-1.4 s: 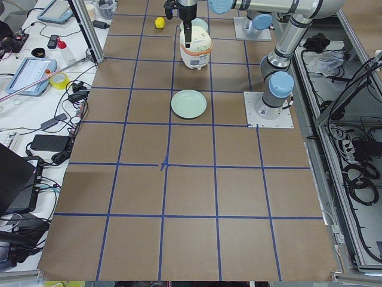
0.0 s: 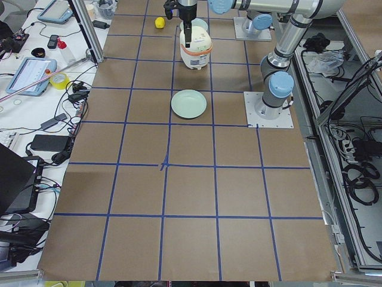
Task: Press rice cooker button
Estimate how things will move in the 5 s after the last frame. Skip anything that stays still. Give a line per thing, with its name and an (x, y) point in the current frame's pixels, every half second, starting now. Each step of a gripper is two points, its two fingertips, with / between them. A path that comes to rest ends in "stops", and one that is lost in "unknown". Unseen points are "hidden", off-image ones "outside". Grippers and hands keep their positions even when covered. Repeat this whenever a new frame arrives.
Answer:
right gripper: (190, 6)/(190, 4) (190, 6)/(190, 5) (190, 7)/(190, 6) (190, 13)/(190, 12) (191, 17)/(191, 15) (191, 20)/(191, 19) (191, 23)/(191, 22) (191, 26)/(191, 25) (191, 28)/(191, 27) stops

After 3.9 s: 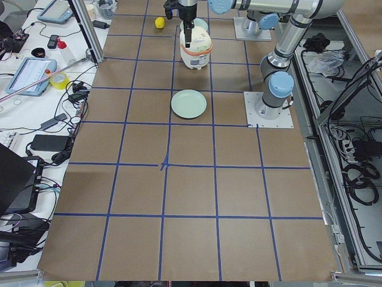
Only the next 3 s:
right gripper: (191, 28)/(191, 27) (191, 29)/(191, 28) (191, 29)/(191, 28) (191, 29)/(191, 28) (191, 23)/(191, 22) (190, 16)/(190, 15) (190, 10)/(190, 9)

